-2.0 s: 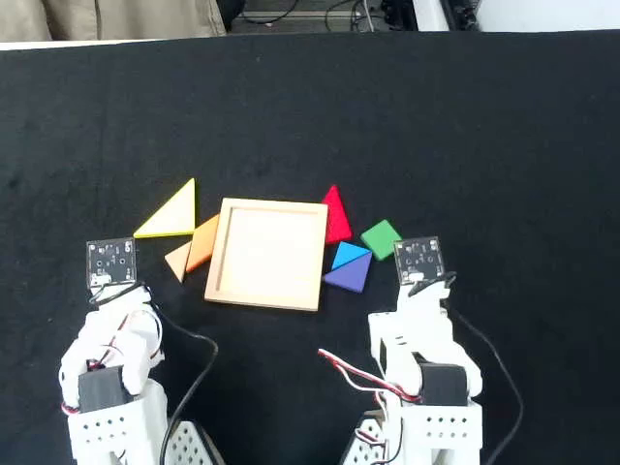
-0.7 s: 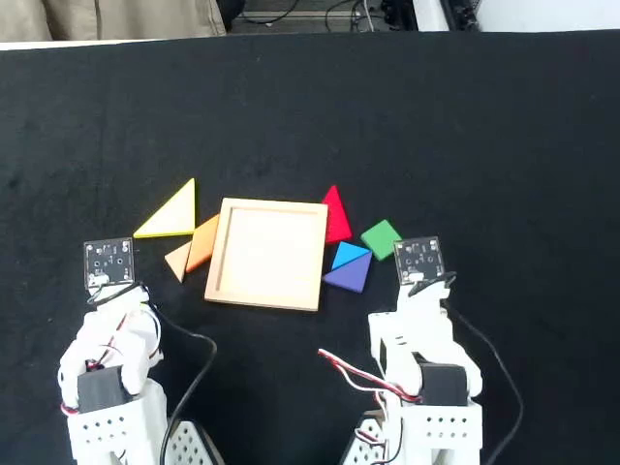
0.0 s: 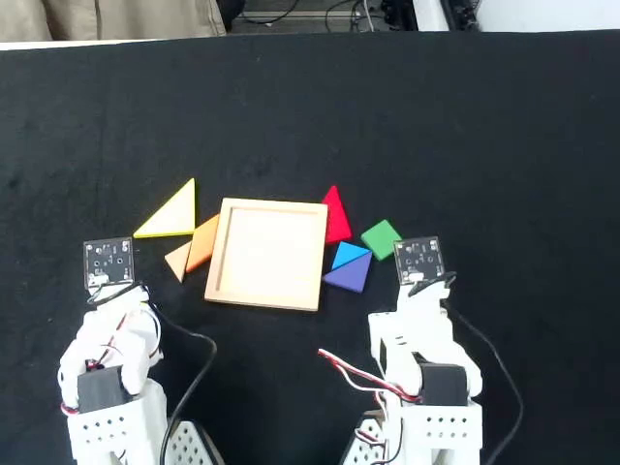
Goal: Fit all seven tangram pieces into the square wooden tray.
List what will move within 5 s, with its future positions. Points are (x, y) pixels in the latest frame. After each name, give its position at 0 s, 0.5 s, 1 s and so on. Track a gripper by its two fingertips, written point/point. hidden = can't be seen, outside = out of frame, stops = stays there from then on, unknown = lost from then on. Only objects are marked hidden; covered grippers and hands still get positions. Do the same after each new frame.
left gripper: (130, 302)/(138, 302) (100, 270)/(110, 268) (71, 314)/(82, 313) (42, 358)/(54, 357) (76, 295)/(109, 290) (98, 280)/(146, 274) (105, 284)/(137, 277) (110, 267)/(123, 267) (118, 216)/(149, 219) (136, 203)/(165, 207) (150, 196)/(179, 206)
right gripper: (408, 295)/(416, 295) (423, 272)/(431, 272) (453, 305)/(463, 305) (483, 338)/(495, 338) (451, 268)/(460, 268) (429, 248)/(460, 244) (430, 256)/(491, 249) (485, 243)/(495, 243) (483, 210)/(494, 209) (408, 208)/(422, 204) (362, 210)/(377, 204)

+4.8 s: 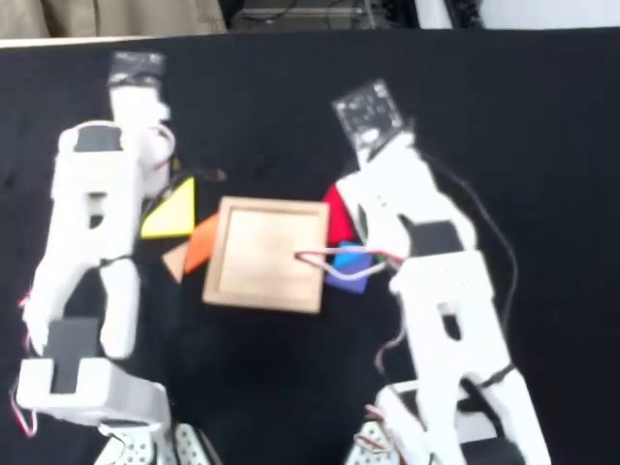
large yellow triangle: (174, 215) (174, 215) (174, 215) (175, 215) (175, 216) (175, 216) (175, 216) (175, 215) (175, 214) (182, 201) (208, 203)
orange parallelogram: (203, 242) (204, 247) (204, 252) (204, 255) (204, 254) (204, 253) (204, 256) stops
left gripper: (147, 195)/(174, 201) (154, 197)/(186, 213) (161, 200)/(197, 226) (164, 201)/(202, 231) (163, 202)/(199, 230) (166, 207)/(197, 242) (167, 207)/(196, 241) (168, 206)/(195, 240) (169, 206)/(194, 239) (178, 193)/(207, 223) (209, 191)/(244, 219)
right gripper: (363, 206)/(379, 201) (360, 215)/(374, 209) (357, 223)/(370, 218) (356, 228)/(367, 224) (356, 228)/(367, 224) (356, 228)/(367, 224) (356, 228)/(367, 224) (356, 228)/(367, 224) (356, 228)/(367, 224) (356, 228)/(367, 224) (340, 239)/(351, 235)

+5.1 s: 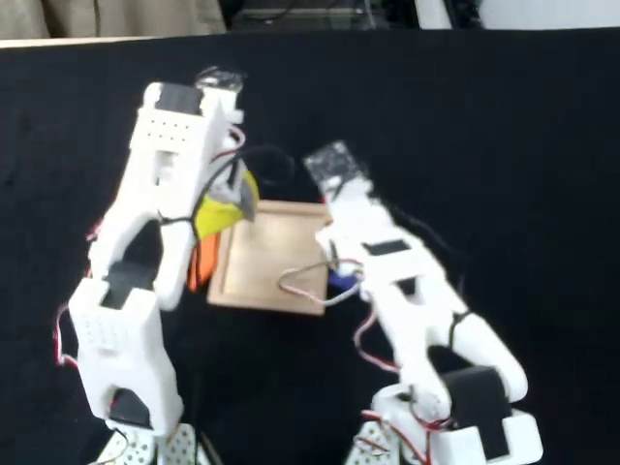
square wooden tray: (271, 256) (262, 255) (252, 254) (250, 254) (250, 253) (249, 253) (249, 252) stops
large yellow triangle: (214, 204) (213, 218) (211, 233) (215, 245) (217, 249) stops
orange parallelogram: (204, 259) (198, 258) (191, 258) (190, 258) (190, 258) (190, 258) (190, 258) hidden (190, 258) (188, 257) (183, 256)
left gripper: (216, 191)/(252, 219) (216, 204)/(251, 229) (215, 217)/(249, 240) (218, 225)/(251, 246) (220, 228)/(253, 250) (221, 230)/(254, 254) (223, 232)/(255, 258) (232, 229)/(252, 245) (249, 240)/(256, 245) (246, 243)/(253, 248) (232, 218)/(239, 224)
right gripper: (336, 242)/(347, 237) (324, 242)/(334, 237) (311, 241)/(322, 236) (339, 234)/(350, 229) (348, 233)/(359, 228) stops

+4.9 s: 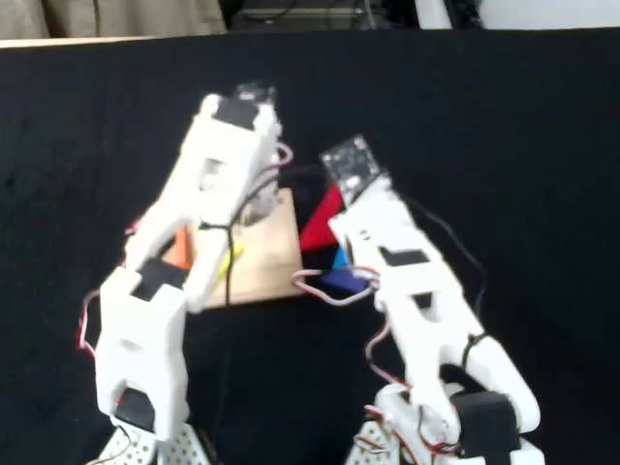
large red triangle: (329, 222) (329, 222) (329, 222) (329, 222) (329, 222) (327, 223) (325, 224) (323, 220) (341, 208) (352, 197) (310, 221)
left gripper: (241, 218)/(248, 224) (193, 220)/(201, 223) (137, 248)/(144, 249) (116, 261)/(123, 262) (118, 263)/(125, 264) (118, 263)/(125, 264) (118, 263)/(125, 264) (118, 263)/(125, 264) (118, 263)/(125, 264) (118, 263)/(125, 264) (98, 271)/(105, 272)
right gripper: (352, 234)/(362, 230) (353, 230)/(366, 227) (328, 216)/(358, 215) (314, 210)/(356, 212) (308, 212)/(354, 218) (301, 217)/(347, 225) (299, 219)/(344, 228) (304, 214)/(342, 223) (327, 201)/(360, 208) (339, 199)/(368, 192) (305, 232)/(320, 210)

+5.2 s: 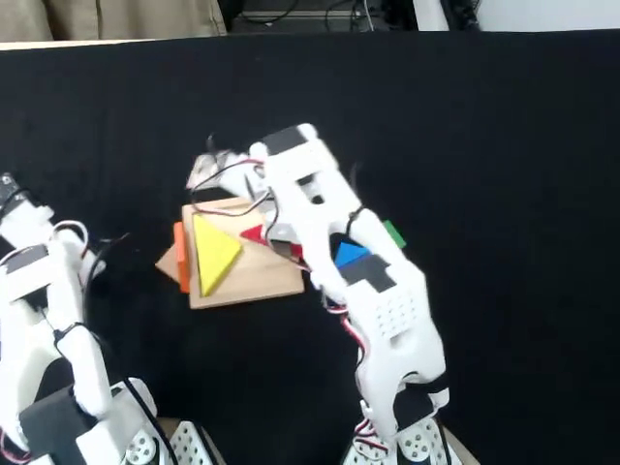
square wooden tray: (242, 250) (220, 263) (220, 263) (220, 263) (220, 263) (220, 263) (220, 263) (220, 263) (218, 265) stops
large yellow triangle: (212, 253) (191, 265) (191, 265) (191, 265) (191, 265) (191, 265) (191, 265) (191, 265) (187, 268) stops
large red triangle: (283, 238) (259, 241) (229, 274) (227, 272) (228, 269) (227, 274) (225, 287) (225, 290) (219, 294) stops
orange parallelogram: (181, 257) (158, 269) stops
small tan triangle: (170, 264) (146, 274) (146, 274) (146, 274) (146, 274) (146, 274) (146, 274) (146, 274) (144, 274) stops
left gripper: (84, 277)/(91, 277) (74, 292)/(80, 292) (65, 295)/(72, 295) stops
right gripper: (282, 253)/(291, 226) (261, 258)/(265, 228) (232, 290)/(235, 261) (227, 291)/(234, 256) (230, 266)/(235, 236) (236, 250)/(239, 237) (232, 267)/(236, 260) (237, 263)/(241, 256) (223, 275)/(227, 268) (221, 271)/(225, 264) (243, 226)/(248, 220)

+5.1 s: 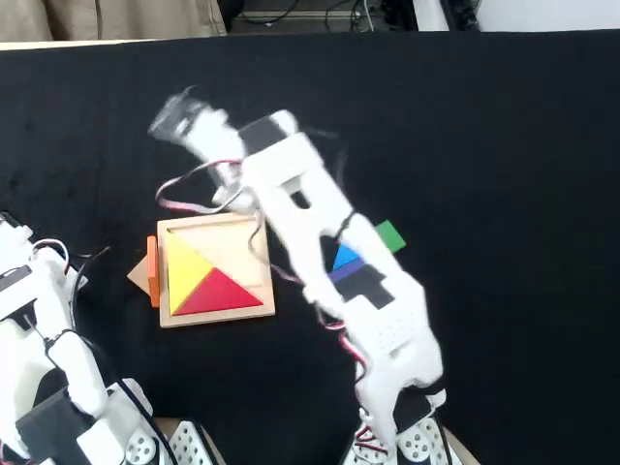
square wooden tray: (215, 268) (215, 268) (215, 268) (229, 259) (243, 249) (251, 244) stops
large yellow triangle: (184, 271) (184, 271) (184, 271) (199, 261) (214, 250) (222, 245) stops
large red triangle: (216, 295) (216, 295) (216, 295) (231, 285) (245, 274) (253, 270) stops
orange parallelogram: (153, 271) (153, 271) (153, 271) (159, 272) (165, 272) stops
left gripper: (67, 293)/(74, 293) (67, 293)/(74, 293) (67, 293)/(74, 293) (67, 293)/(74, 293) (67, 293)/(74, 293) (62, 294)/(69, 294) (53, 297)/(61, 297) (35, 294)/(53, 291) (76, 282)/(104, 277) (158, 265)/(193, 260) (158, 270)/(196, 261)
right gripper: (248, 215)/(254, 209) (252, 234)/(275, 223) (249, 238)/(271, 231) (266, 230)/(284, 224) (283, 221)/(297, 218) (280, 212)/(294, 208) (263, 202)/(281, 197) (256, 209)/(275, 202) (300, 220)/(320, 215) (377, 231)/(397, 230) (372, 235)/(392, 233)

